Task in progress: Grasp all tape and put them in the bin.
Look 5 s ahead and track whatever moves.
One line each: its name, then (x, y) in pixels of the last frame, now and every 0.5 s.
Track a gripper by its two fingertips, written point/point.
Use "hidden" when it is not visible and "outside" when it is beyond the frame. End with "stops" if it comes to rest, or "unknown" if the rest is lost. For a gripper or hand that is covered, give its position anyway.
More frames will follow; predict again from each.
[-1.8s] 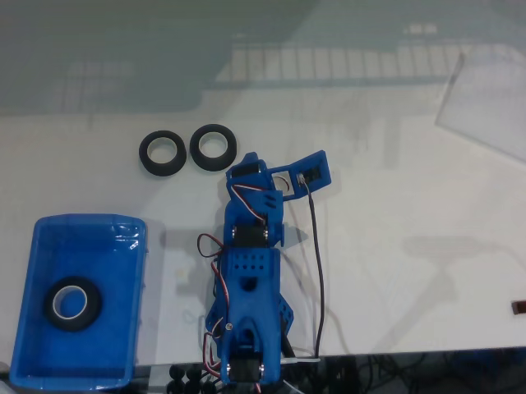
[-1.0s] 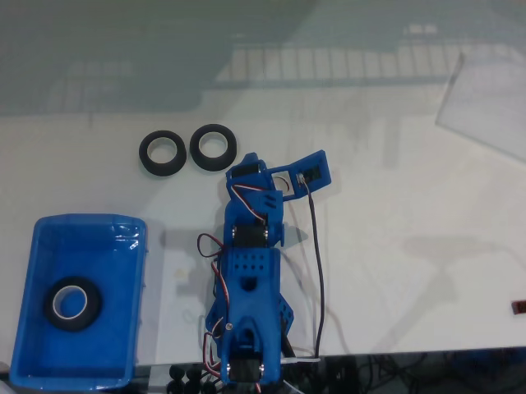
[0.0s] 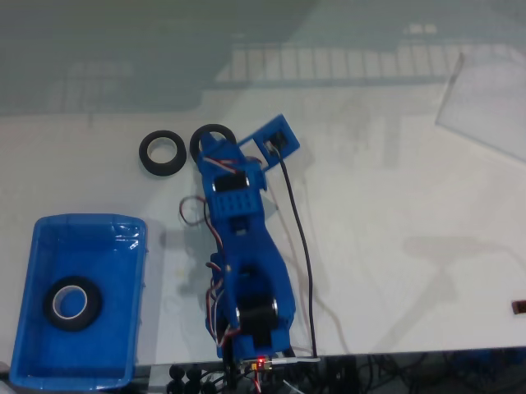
black tape roll: (213, 148) hidden (213, 148) (213, 148) (178, 153) (144, 158) (98, 191) (68, 274) (70, 295) stops
gripper: (225, 166)/(212, 140) (219, 162)/(207, 139) (224, 167)/(213, 148) (226, 171)/(217, 155) (228, 168)/(226, 164) (203, 147)/(201, 143) (110, 209)/(105, 205) (103, 296)/(97, 295) (94, 288)/(63, 281) (122, 214)/(97, 197) (184, 175)/(171, 155)

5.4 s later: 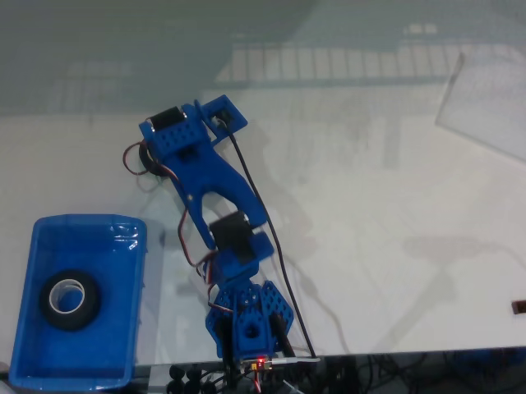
black tape roll: (163, 153) (163, 153) (162, 152) (149, 146) (98, 153) (53, 254) (63, 289) (69, 299) stops
gripper: (181, 171)/(169, 152) (181, 170)/(170, 153) (176, 172)/(168, 160) (167, 153)/(165, 149) (106, 166)/(102, 162) (79, 270)/(74, 269) (88, 291)/(69, 289) (91, 237)/(63, 225) (195, 122)/(186, 101) (240, 146)/(237, 132) (246, 162)/(246, 162)

